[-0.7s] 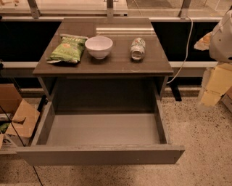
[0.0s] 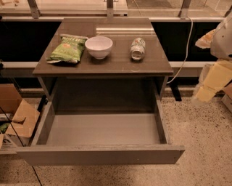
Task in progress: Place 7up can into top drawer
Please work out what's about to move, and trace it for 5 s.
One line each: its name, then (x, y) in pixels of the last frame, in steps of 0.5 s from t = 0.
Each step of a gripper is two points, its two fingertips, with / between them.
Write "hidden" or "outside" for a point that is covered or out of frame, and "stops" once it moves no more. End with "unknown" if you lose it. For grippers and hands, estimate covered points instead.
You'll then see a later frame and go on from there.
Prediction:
robot gripper: (196, 102)/(197, 44) (176, 90)/(188, 39) (161, 80)/(179, 37) (154, 76)/(173, 39) (146, 73)/(167, 41) (133, 67)/(157, 39) (124, 60)/(148, 37) (120, 55)/(143, 35) (121, 53)/(142, 36) (125, 55)/(143, 40) (130, 55)/(142, 43)

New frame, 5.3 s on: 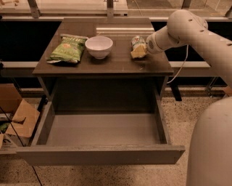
silver and green 7up can: (139, 47) (140, 44) (140, 41) (145, 51) (144, 76) (141, 97) (136, 106) (130, 114) (129, 117) (129, 120) (133, 126)
robot gripper: (133, 56)/(141, 46) (136, 54)/(143, 44) (139, 53)/(146, 43) (146, 64)/(152, 52) (148, 88)/(154, 75) (146, 108)/(152, 95) (139, 115)/(145, 104) (132, 122)/(139, 112) (128, 123)/(135, 114) (127, 124)/(136, 114) (123, 125)/(140, 110)

